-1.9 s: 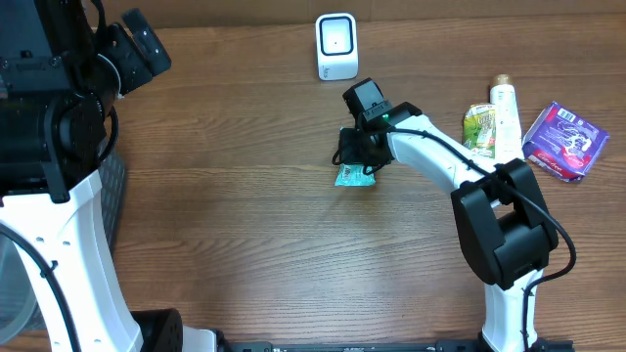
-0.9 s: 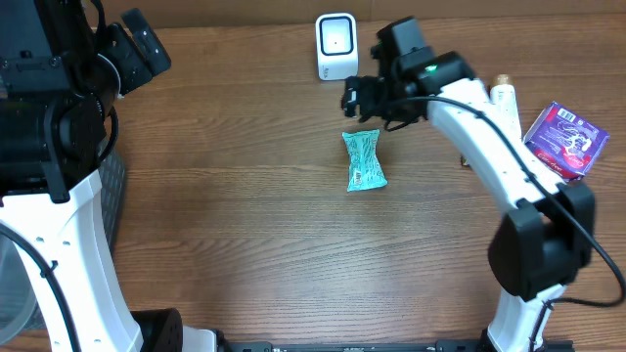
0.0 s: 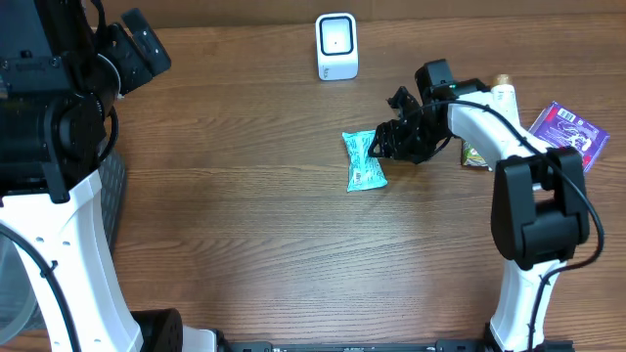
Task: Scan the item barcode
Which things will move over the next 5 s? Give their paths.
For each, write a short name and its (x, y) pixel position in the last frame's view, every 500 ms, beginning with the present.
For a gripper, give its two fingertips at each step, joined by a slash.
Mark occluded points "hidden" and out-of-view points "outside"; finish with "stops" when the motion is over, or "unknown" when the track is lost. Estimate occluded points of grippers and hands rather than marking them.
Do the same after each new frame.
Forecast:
teal packet: (364, 160) (348, 163) (363, 127) (378, 91) (372, 59) (361, 27) hidden (337, 8) (350, 4) (342, 8) (333, 12)
robot's right gripper: (369, 156)/(392, 158) (352, 163)/(361, 165) (355, 162)/(356, 162) (382, 94)/(382, 94) (395, 75)/(395, 75) (381, 36)/(382, 36) outside (342, 17)/(342, 17) outside (346, 12)/(346, 12) (339, 19)/(339, 19)

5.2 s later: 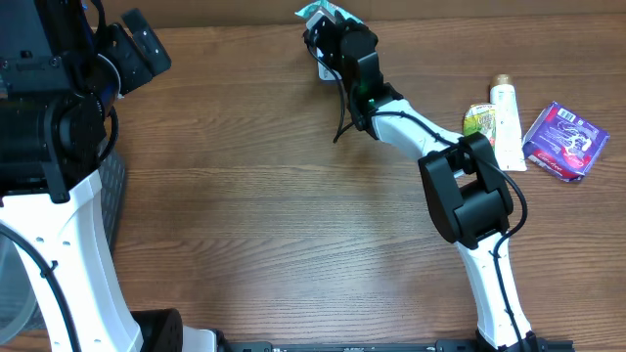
teal packet: (330, 14) (361, 19) (467, 87) (529, 122) (525, 131) (521, 136) (517, 142) stops
robot's right gripper: (336, 20)/(337, 20) (366, 23)/(366, 23) (489, 85)/(489, 85) (537, 126)/(537, 126) (532, 121)/(549, 127) (508, 98)/(549, 116) (460, 99)/(501, 111) (472, 97)/(518, 110) (472, 98)/(519, 111) (473, 101)/(518, 113) (476, 100)/(523, 112)

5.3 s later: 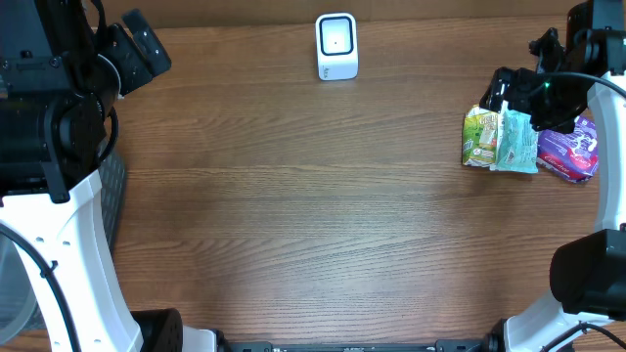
robot's left gripper: (82, 72)/(145, 37) (82, 72)/(145, 37) (82, 72)/(145, 37) (82, 72)/(145, 37) (82, 72)/(145, 37) (82, 72)/(145, 37) (82, 72)/(145, 37) (82, 72)/(146, 37) (82, 72)/(146, 37) (82, 73)/(146, 37) (95, 60)/(164, 42)
robot's right gripper: (478, 106)/(526, 120) (479, 111)/(527, 127) (487, 107)/(539, 122) (497, 109)/(555, 120) (493, 75)/(554, 77) (481, 134)/(546, 126) (463, 194)/(519, 185) (450, 204)/(503, 193) stops

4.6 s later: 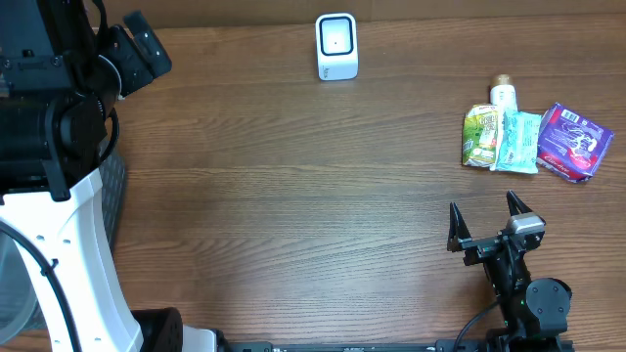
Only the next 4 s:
robot's left gripper: (82, 75)/(146, 40) (108, 69)/(177, 59) (160, 166)/(220, 169) (176, 197)/(231, 201) (180, 204)/(233, 208) stops

